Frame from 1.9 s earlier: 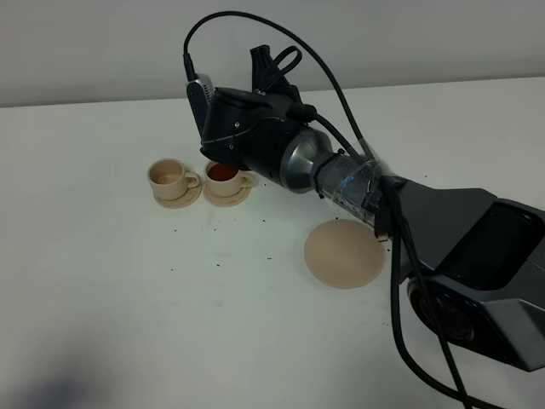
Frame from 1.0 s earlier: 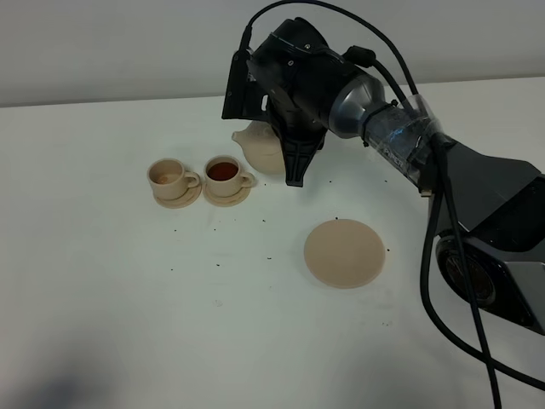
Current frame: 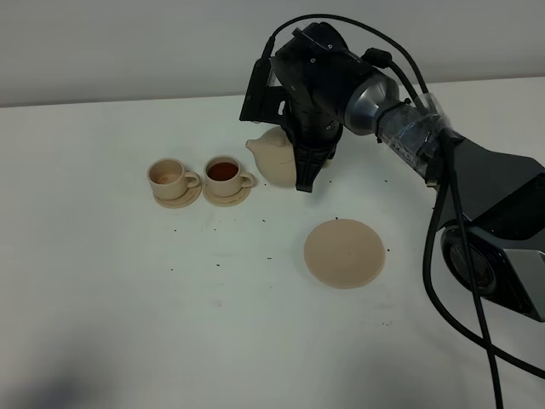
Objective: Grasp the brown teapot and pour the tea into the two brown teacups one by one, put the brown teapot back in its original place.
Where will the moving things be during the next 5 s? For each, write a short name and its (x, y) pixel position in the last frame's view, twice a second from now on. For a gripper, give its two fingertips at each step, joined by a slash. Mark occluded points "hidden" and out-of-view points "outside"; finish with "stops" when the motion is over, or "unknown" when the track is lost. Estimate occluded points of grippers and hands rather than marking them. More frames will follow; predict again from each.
brown teapot: (285, 157) (284, 157) (279, 151) (251, 136) (214, 127) (203, 123) (196, 120) (198, 121) (200, 122) (198, 124) (194, 128)
black robot gripper: (316, 167)/(323, 158) (315, 168)/(322, 158) (310, 161)/(317, 151) (280, 145)/(287, 136) (243, 133)/(248, 124) (231, 124)/(237, 115) (225, 118)/(230, 110) (227, 117)/(231, 109) (228, 116)/(232, 108) (225, 116)/(229, 107) (220, 115)/(222, 106)

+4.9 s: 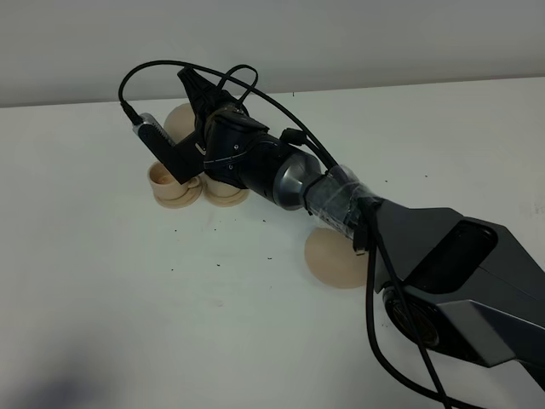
brown teapot: (194, 128) (191, 129) (192, 126) (192, 123) (190, 122) (185, 123) (183, 123) (182, 123) (181, 121) (180, 118) (181, 117)
black robot gripper: (221, 115)/(223, 107) (215, 114)/(217, 105) (215, 108)/(217, 99) (214, 103)/(216, 94) (211, 101)/(212, 92) (205, 100)/(206, 91) (202, 99)/(203, 90) (201, 98)/(201, 90) (199, 96)/(200, 87) (198, 91)/(198, 83) (198, 88)/(198, 80)

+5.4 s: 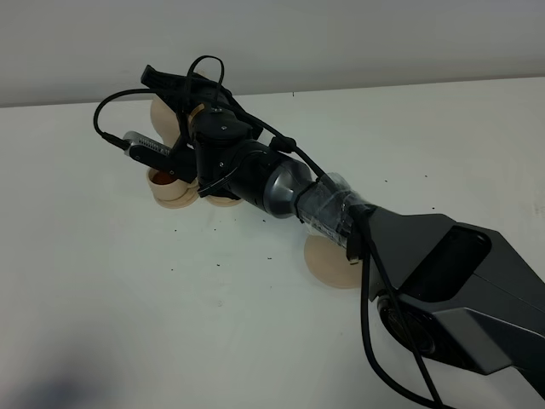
brown teapot: (181, 116) (183, 115) (183, 115) (182, 115) (184, 120) (186, 124) (184, 114) (202, 119) (198, 180) (181, 190) (185, 204)
black robot gripper: (198, 87)/(198, 78) (199, 86)/(200, 78) (199, 86)/(200, 78) (198, 86)/(199, 78) (202, 93)/(203, 85) (209, 106)/(211, 97) (211, 106)/(214, 97) (232, 124)/(238, 114) (229, 196)/(237, 187) (212, 209)/(221, 201) (213, 225)/(224, 217)

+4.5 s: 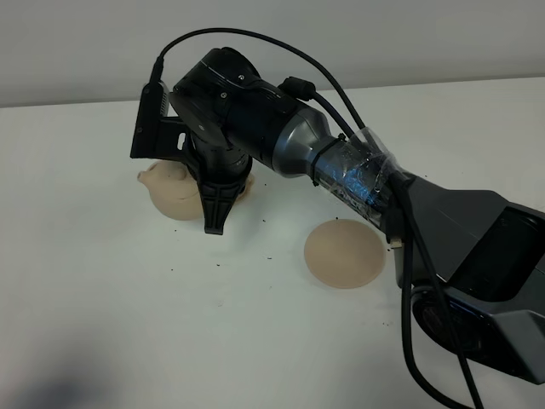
brown teapot: (181, 189) (184, 204) (194, 224) (196, 223) (193, 216) (193, 216) (194, 216) (189, 205) (190, 163) (265, 122) (362, 171)
black robot gripper: (212, 209)/(221, 200) (213, 224)/(223, 216) (219, 245)/(230, 238) (220, 245)/(232, 237) (218, 239)/(229, 231) (218, 238)/(229, 230) (219, 238)/(230, 230) (216, 227)/(228, 219) (220, 187)/(232, 178) (293, 151)/(305, 143) (385, 203)/(398, 195)

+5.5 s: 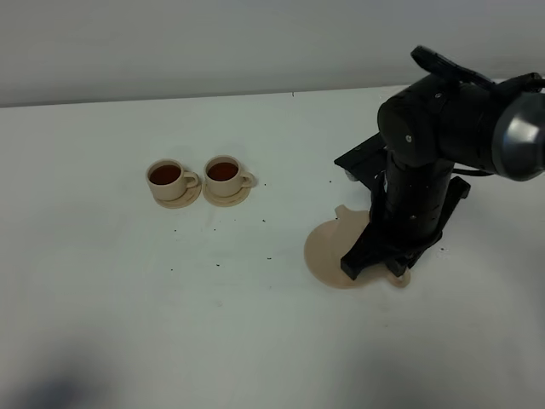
brown teapot: (370, 244) (362, 244) (353, 245) (349, 244) (344, 243) stops
black robot gripper: (392, 276)/(404, 269) (382, 276)/(395, 269) (373, 276)/(385, 269) (369, 275)/(381, 268) (365, 274)/(377, 267) (363, 277)/(376, 271) (359, 281)/(383, 275) (377, 277)/(408, 274) (387, 274)/(423, 273) outside outside

